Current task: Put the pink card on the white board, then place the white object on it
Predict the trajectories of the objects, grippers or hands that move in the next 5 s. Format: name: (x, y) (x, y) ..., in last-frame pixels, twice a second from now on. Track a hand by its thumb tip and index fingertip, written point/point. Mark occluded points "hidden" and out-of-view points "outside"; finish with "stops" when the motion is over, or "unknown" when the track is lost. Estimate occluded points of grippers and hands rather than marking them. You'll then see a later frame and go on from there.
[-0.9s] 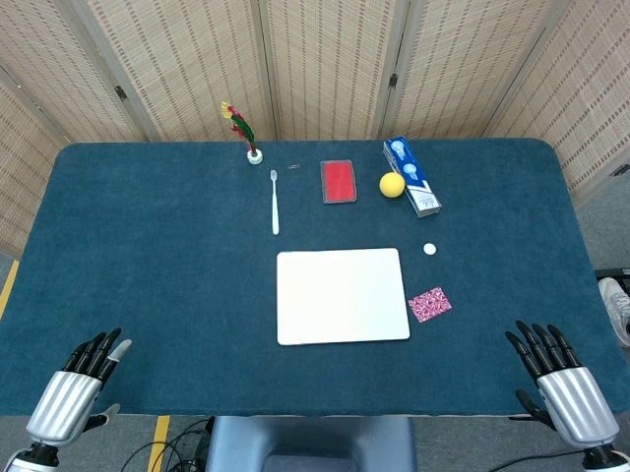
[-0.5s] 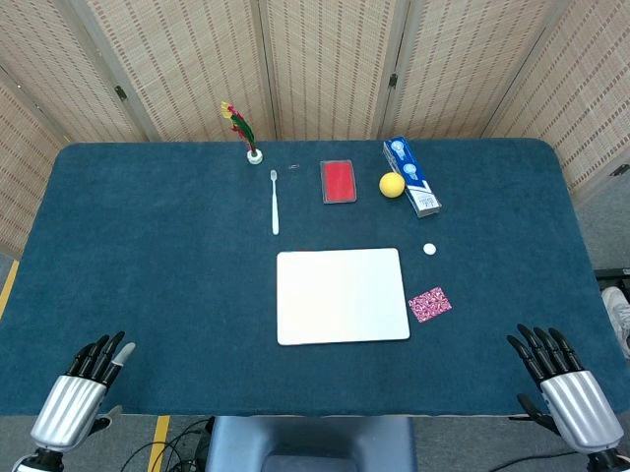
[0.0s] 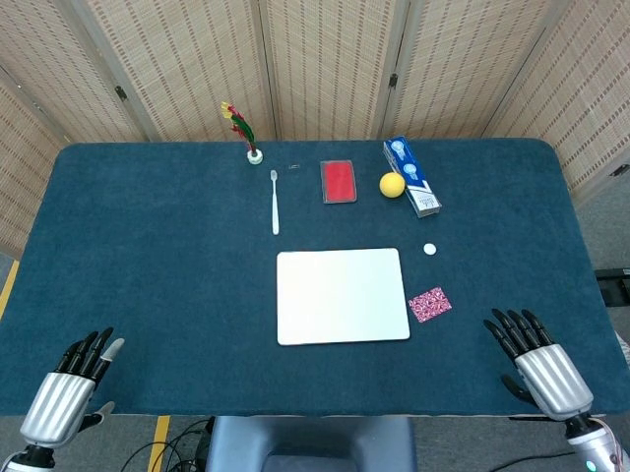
pink patterned card: (430, 304) (430, 304) (430, 304) (430, 304) (430, 304) (430, 304) (430, 304) (429, 306) (417, 298) (376, 297) (371, 297)
left robot hand: (112, 404)/(122, 340) (109, 391)/(116, 325) (105, 387)/(110, 322) (106, 386)/(111, 321) (105, 386)/(109, 320) (103, 385)/(107, 320) (100, 383)/(102, 317) (98, 383)/(99, 316) (103, 382)/(105, 316) (94, 380)/(93, 313) (93, 380)/(91, 313)
right robot hand: (504, 377)/(485, 322) (491, 336)/(471, 294) (469, 326)/(451, 291) (460, 328)/(444, 293) (451, 325)/(436, 289) (443, 322)/(427, 287) (437, 319)/(421, 287) (436, 320)/(422, 290) (426, 309)/(414, 283) (382, 306)/(372, 285) (388, 306)/(365, 265)

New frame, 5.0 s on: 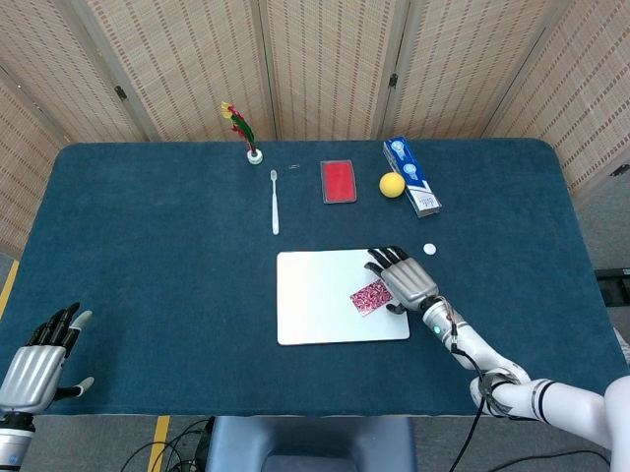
small white disc: (429, 249) hidden (429, 249) (429, 249) (429, 249) (429, 249) (429, 249) (427, 247) (407, 263) (386, 287) (380, 297)
left robot hand: (93, 380)/(91, 313) (95, 379)/(94, 313) (99, 379)/(99, 313) (97, 379)/(98, 312) (96, 378)/(97, 312) (96, 376)/(97, 310) (95, 375)/(95, 309) (95, 375)/(94, 309) (102, 376)/(103, 310) (102, 376)/(102, 310) (98, 376)/(97, 309)
right robot hand: (388, 306)/(365, 265) (427, 284)/(412, 244) (448, 274)/(440, 241) (433, 266)/(427, 242) (440, 264)/(436, 239) (436, 260)/(432, 240) (433, 257)/(429, 242) (429, 254)/(426, 240) (409, 271)/(404, 256) (390, 295)/(381, 274) (385, 306)/(368, 274)

